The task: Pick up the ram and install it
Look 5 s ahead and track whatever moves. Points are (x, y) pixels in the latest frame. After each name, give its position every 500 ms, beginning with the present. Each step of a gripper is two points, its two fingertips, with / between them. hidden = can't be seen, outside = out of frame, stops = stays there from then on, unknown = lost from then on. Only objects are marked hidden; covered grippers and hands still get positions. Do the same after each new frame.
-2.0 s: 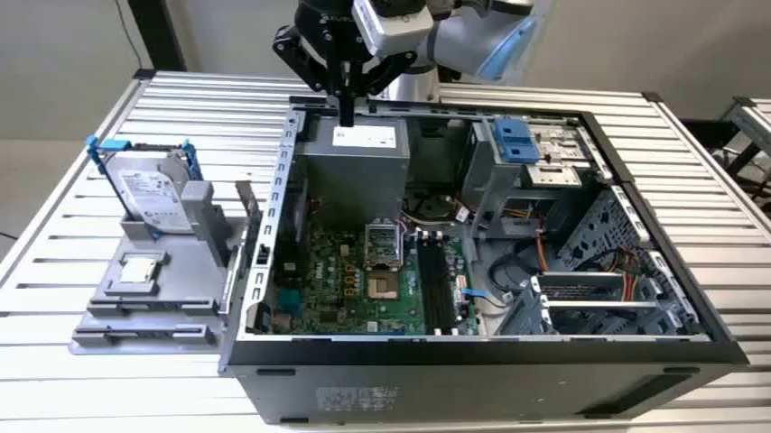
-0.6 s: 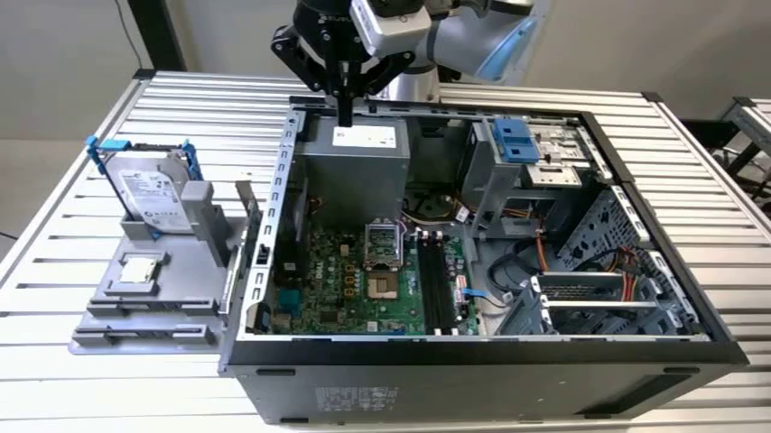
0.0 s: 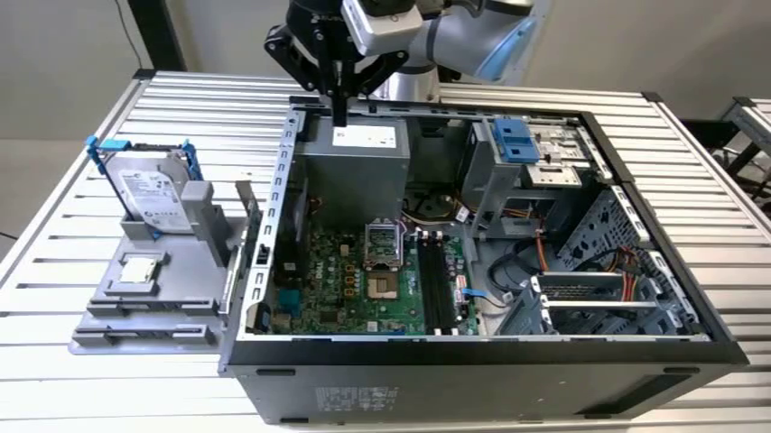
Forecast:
gripper: (341, 121)/(341, 121) (335, 120)/(335, 120) (326, 120)/(326, 120) (318, 120)/(318, 120) (311, 120)/(311, 120) (302, 119)/(302, 119) (292, 119)/(292, 119) (281, 119)/(281, 119) (270, 118)/(270, 118) (259, 118)/(259, 118) (249, 118)/(249, 118)

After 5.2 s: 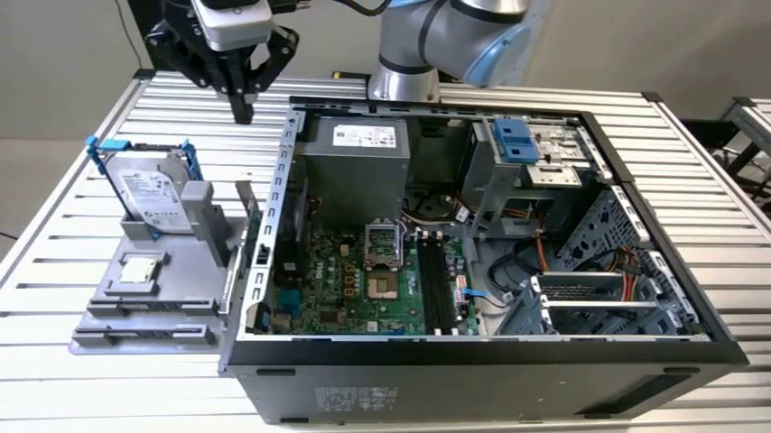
gripper: (245, 118)/(245, 118) (235, 117)/(235, 117) (224, 117)/(224, 117) (212, 116)/(212, 116) (200, 116)/(200, 116) (187, 116)/(187, 116) (174, 115)/(174, 115) (162, 115)/(162, 115) (150, 114)/(150, 114) (140, 114)/(140, 114) (131, 114)/(131, 114)

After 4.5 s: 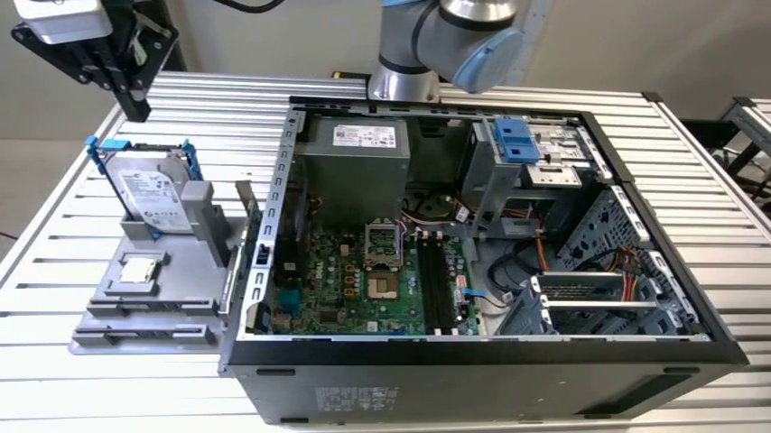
gripper: (140, 114)/(140, 114) (131, 114)/(131, 114) (121, 113)/(121, 113) (112, 113)/(112, 113) (108, 113)/(108, 113) (107, 113)/(107, 113) (105, 117)/(105, 117) (101, 123)/(101, 123) (97, 129)/(97, 129) (93, 134)/(93, 134) (89, 140)/(89, 140)

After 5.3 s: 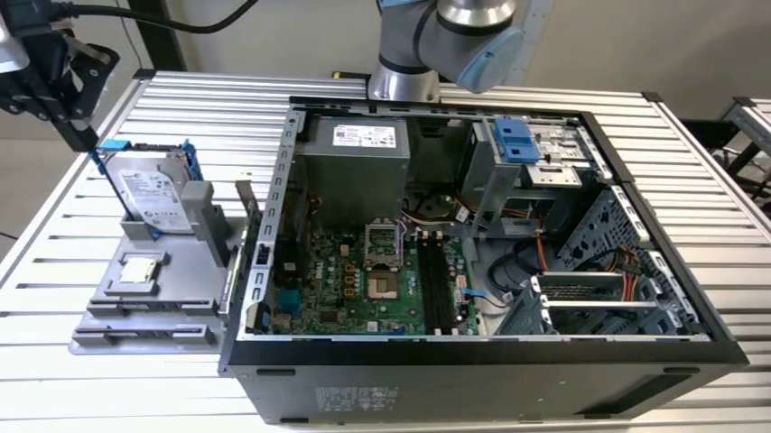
gripper: (87, 144)/(87, 144) (82, 151)/(82, 151) (77, 157)/(77, 157) (73, 164)/(73, 164) (67, 172)/(67, 172) (61, 181)/(61, 181) (56, 189)/(56, 189) (51, 196)/(51, 196) stops

